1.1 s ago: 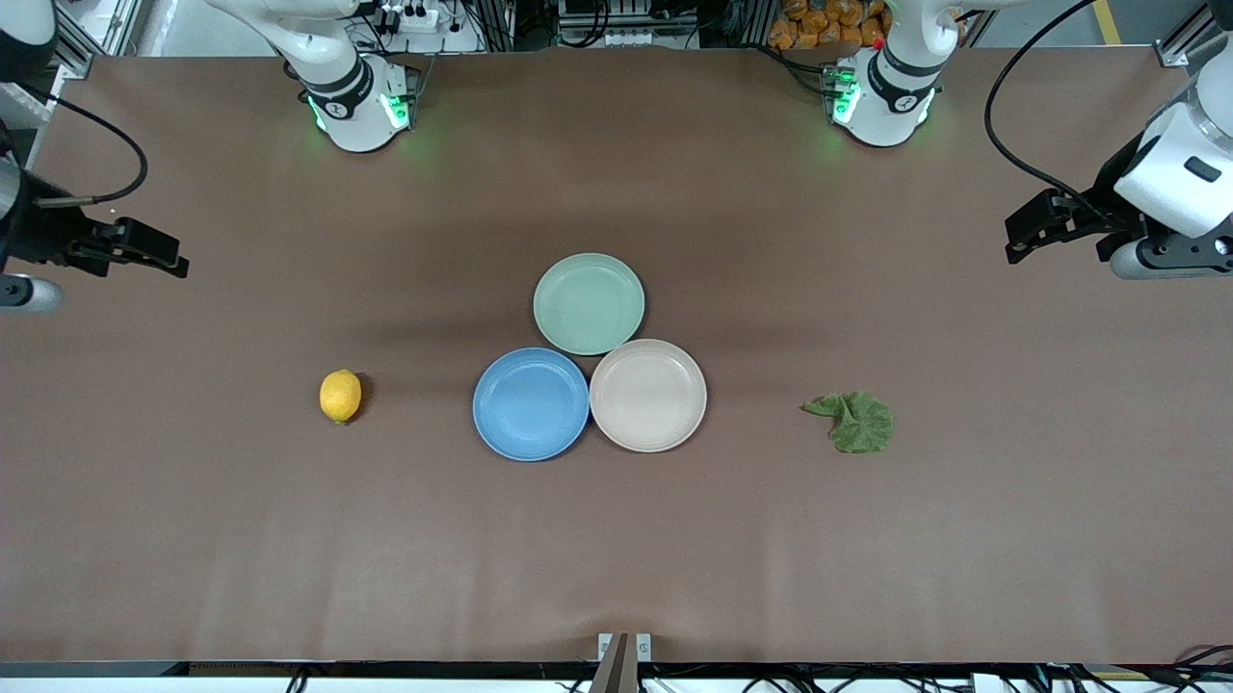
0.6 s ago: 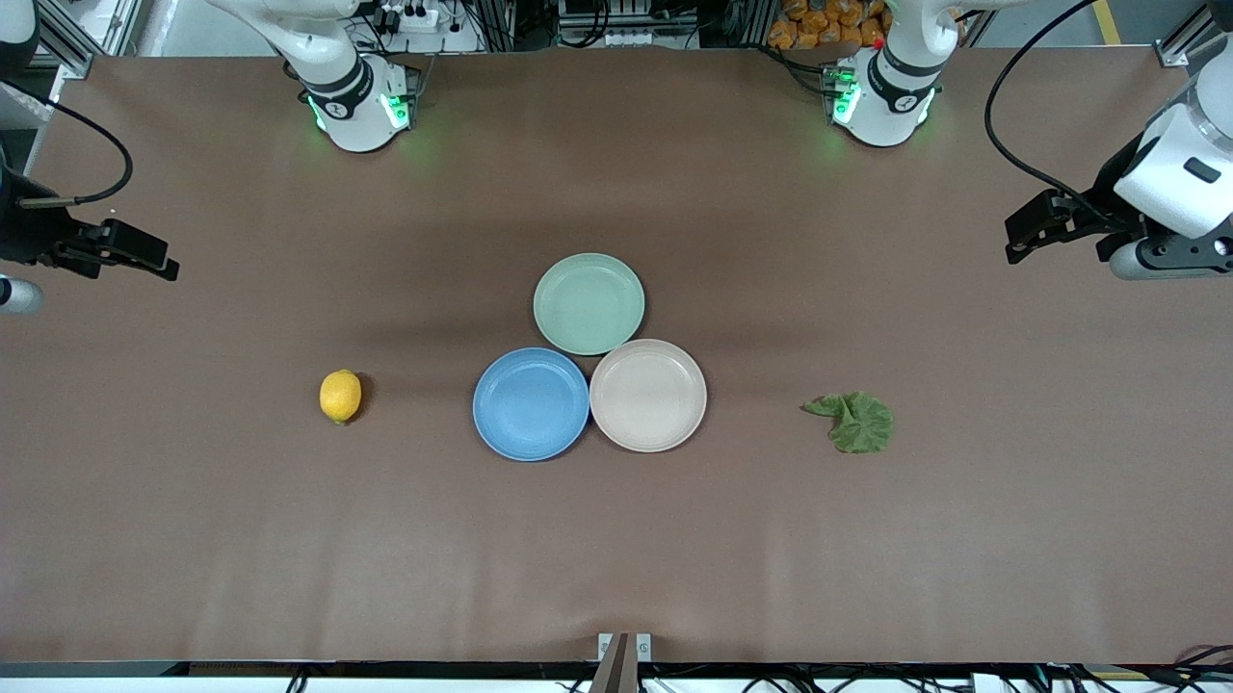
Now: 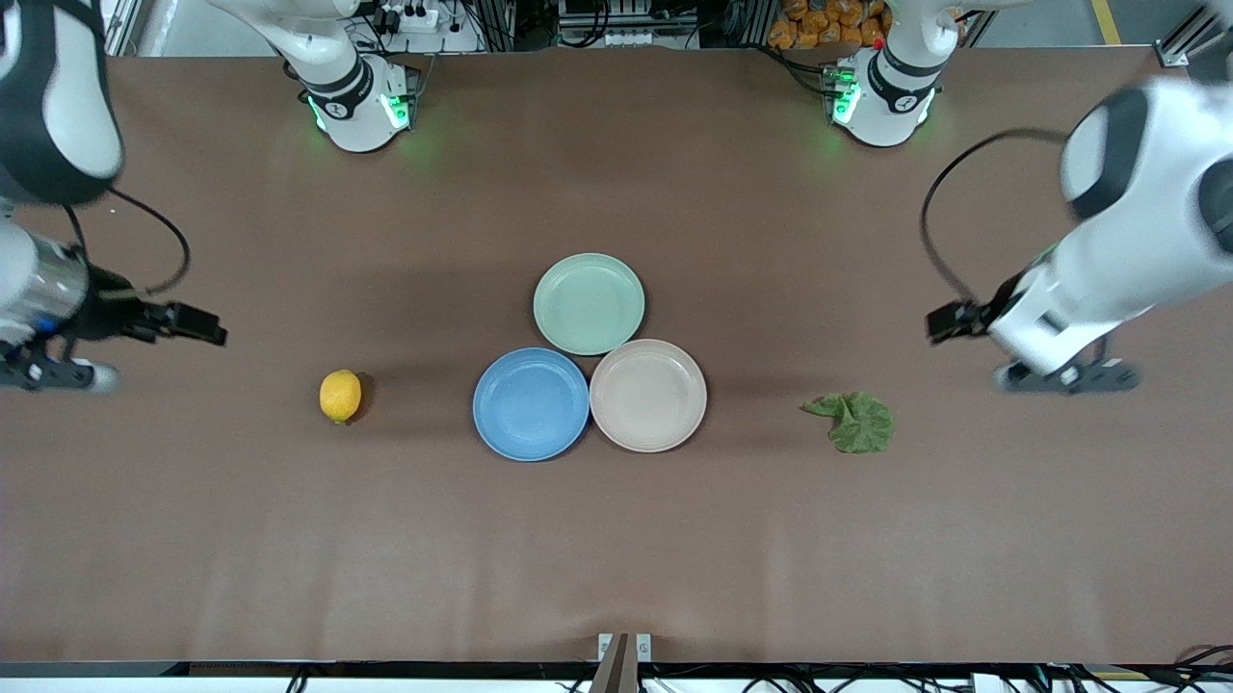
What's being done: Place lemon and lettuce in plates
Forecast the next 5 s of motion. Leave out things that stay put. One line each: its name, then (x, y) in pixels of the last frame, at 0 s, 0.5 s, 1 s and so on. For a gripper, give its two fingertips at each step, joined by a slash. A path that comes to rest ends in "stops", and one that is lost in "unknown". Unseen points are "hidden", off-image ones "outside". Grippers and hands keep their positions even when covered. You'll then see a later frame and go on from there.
yellow lemon: (341, 397) (341, 397) (341, 397) (342, 397) (374, 396) (459, 391) (501, 403) stops
green lettuce leaf: (853, 422) (853, 422) (853, 422) (845, 421) (790, 410) (684, 385) (674, 397) (670, 416) stops
robot's left gripper: (932, 342)/(1002, 341) (851, 399)/(905, 401) (826, 405)/(873, 407) (838, 411)/(853, 412) (786, 403)/(788, 403) (678, 370)/(680, 370) (659, 374)/(661, 373) (664, 388)/(689, 383) (780, 360)/(848, 348) (925, 323)/(1002, 311) (1015, 293)/(1094, 278)
robot's right gripper: (161, 339)/(224, 341) (258, 401)/(309, 405) (305, 396)/(352, 398) (320, 398)/(360, 399) (339, 402)/(370, 405) (445, 390)/(478, 399) (489, 403)/(520, 414) (485, 402)/(532, 418) (393, 408)/(447, 418) (191, 339)/(259, 341) (119, 268)/(198, 272)

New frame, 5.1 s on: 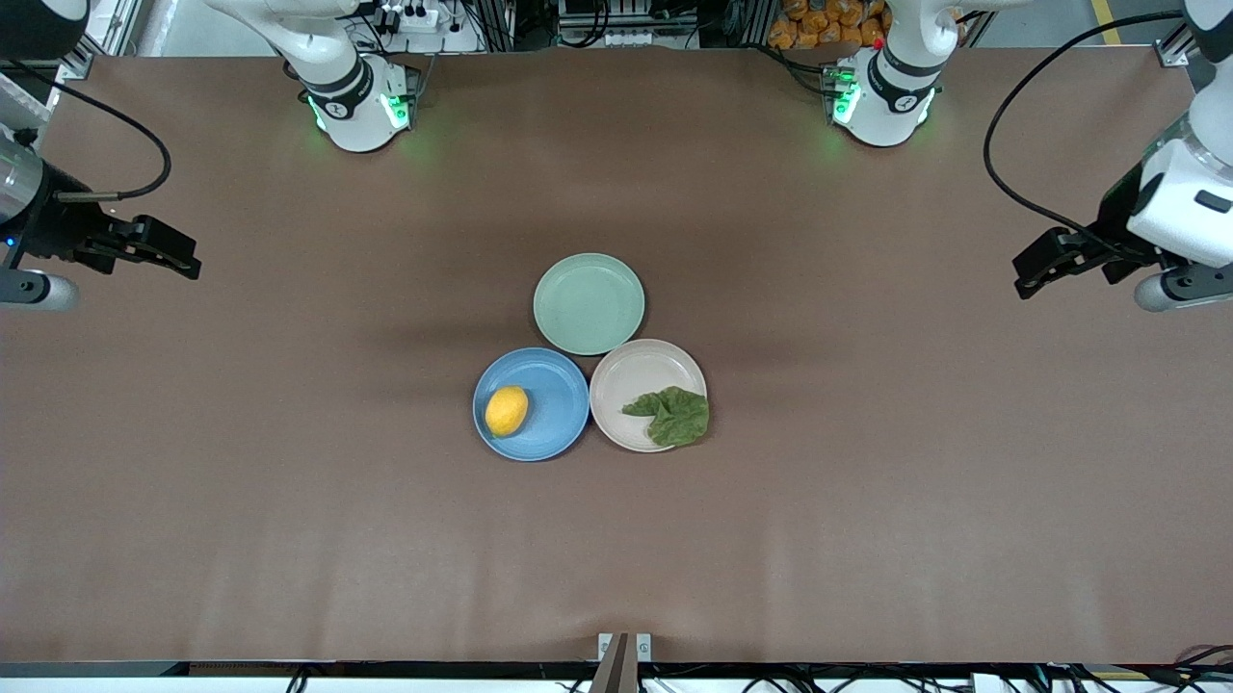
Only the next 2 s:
robot's left gripper: (1022, 293)/(1102, 278) (1025, 289)/(1104, 275) (1028, 280)/(1107, 266) (1031, 253)/(1114, 243) (1018, 247)/(1098, 240)

